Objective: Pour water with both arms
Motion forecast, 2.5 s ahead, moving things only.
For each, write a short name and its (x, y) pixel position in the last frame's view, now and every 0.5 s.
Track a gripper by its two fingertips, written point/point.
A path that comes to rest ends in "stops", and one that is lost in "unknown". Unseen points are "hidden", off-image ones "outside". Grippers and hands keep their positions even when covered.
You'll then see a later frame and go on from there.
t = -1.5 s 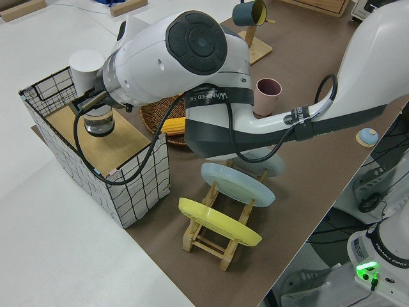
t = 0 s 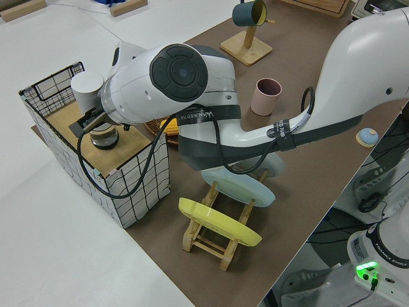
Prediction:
robot's left gripper: (113, 103)/(79, 125) (116, 108)/(83, 131) (140, 109)/(108, 134) (166, 86)/(133, 111) (209, 50)/(179, 67) (242, 34)/(218, 47)

